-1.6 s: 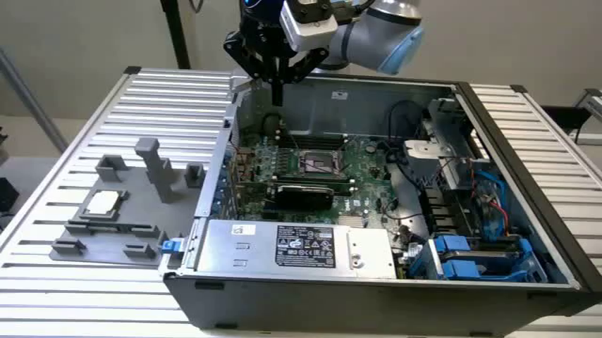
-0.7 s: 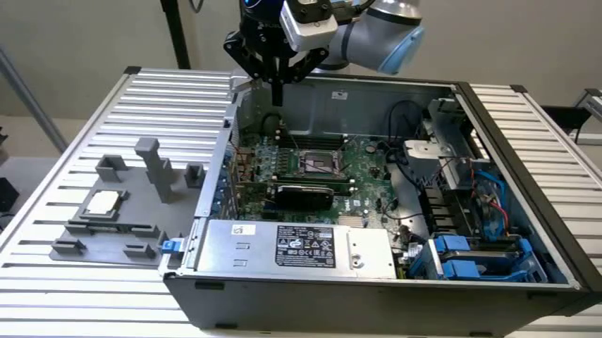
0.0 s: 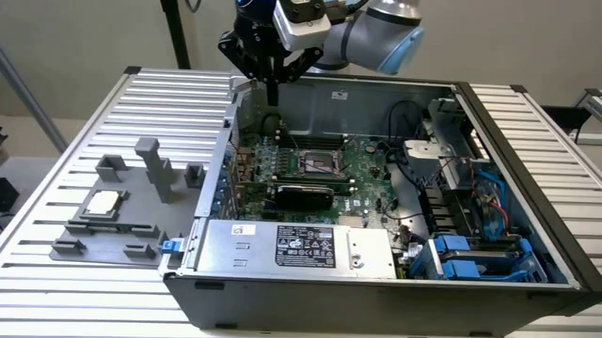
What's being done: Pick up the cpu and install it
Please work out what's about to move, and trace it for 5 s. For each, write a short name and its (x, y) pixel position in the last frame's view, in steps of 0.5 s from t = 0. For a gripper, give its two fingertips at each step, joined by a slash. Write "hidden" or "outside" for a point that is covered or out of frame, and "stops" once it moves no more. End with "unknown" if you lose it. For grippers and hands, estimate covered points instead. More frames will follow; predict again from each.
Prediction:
gripper: (274, 105)/(273, 105) (258, 105)/(258, 105) (242, 105)/(242, 105) (226, 105)/(225, 105) (209, 106)/(209, 106) (193, 108)/(192, 108) (176, 110)/(175, 110) (159, 113)/(158, 113) (142, 116)/(142, 116) (125, 119)/(125, 119) (110, 123)/(109, 123)

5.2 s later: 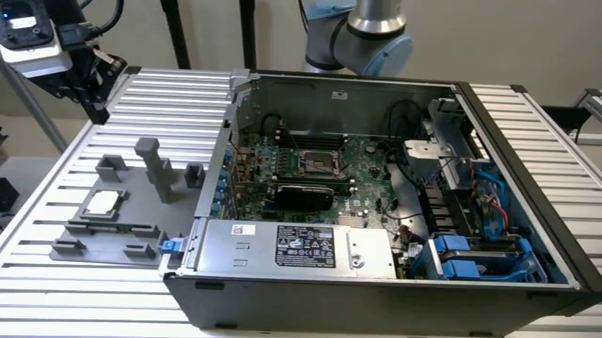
gripper: (104, 124)/(104, 124) (90, 128)/(89, 128) (76, 132)/(75, 132) (70, 134)/(69, 134) (69, 134)/(69, 134) (69, 134)/(69, 134) (72, 134)/(66, 134) (80, 135)/(57, 133) (85, 134)/(50, 132) (90, 135)/(45, 133) (90, 140)/(45, 137)

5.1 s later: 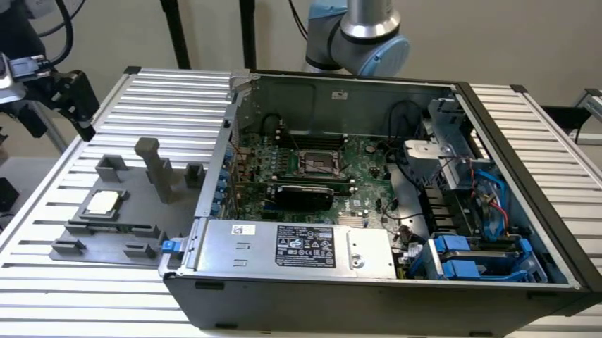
gripper: (90, 141)/(46, 138) (91, 144)/(47, 141) (91, 148)/(47, 145) (93, 152)/(50, 150) (96, 157)/(53, 154) (98, 161)/(56, 158) (100, 165)/(59, 162) (103, 168)/(63, 166) (108, 173)/(68, 170) (113, 177)/(73, 175) (114, 184)/(75, 181)

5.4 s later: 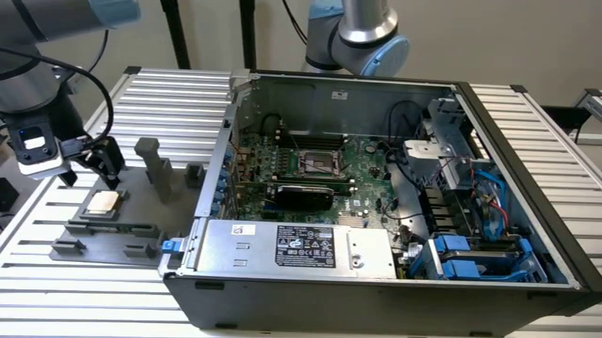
gripper: (115, 188)/(76, 185) (117, 192)/(78, 189) (117, 195)/(79, 192) (118, 198)/(80, 195) (120, 201)/(82, 198) (122, 203)/(85, 201) (124, 205)/(87, 202) stops

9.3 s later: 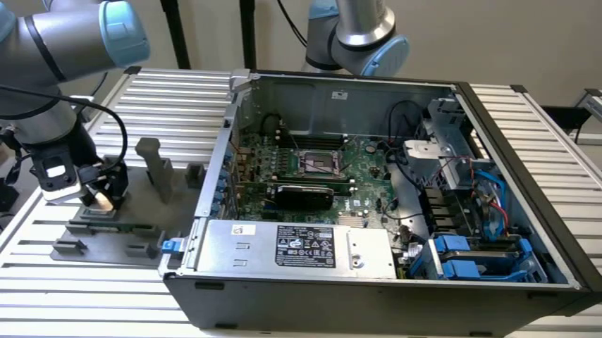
square silver CPU: (103, 202) (98, 194) (93, 187) (88, 180) (82, 172) (77, 162) (73, 151) (71, 140) (73, 127) (79, 112) (89, 103)
gripper: (119, 206)/(94, 205) (115, 201)/(90, 200) (110, 193)/(84, 192) (105, 185)/(78, 183) (100, 175)/(71, 174) (95, 166)/(66, 164) (92, 155)/(62, 154) (93, 144)/(61, 143) (97, 131)/(65, 130) (103, 116)/(69, 115) (112, 107)/(79, 106)

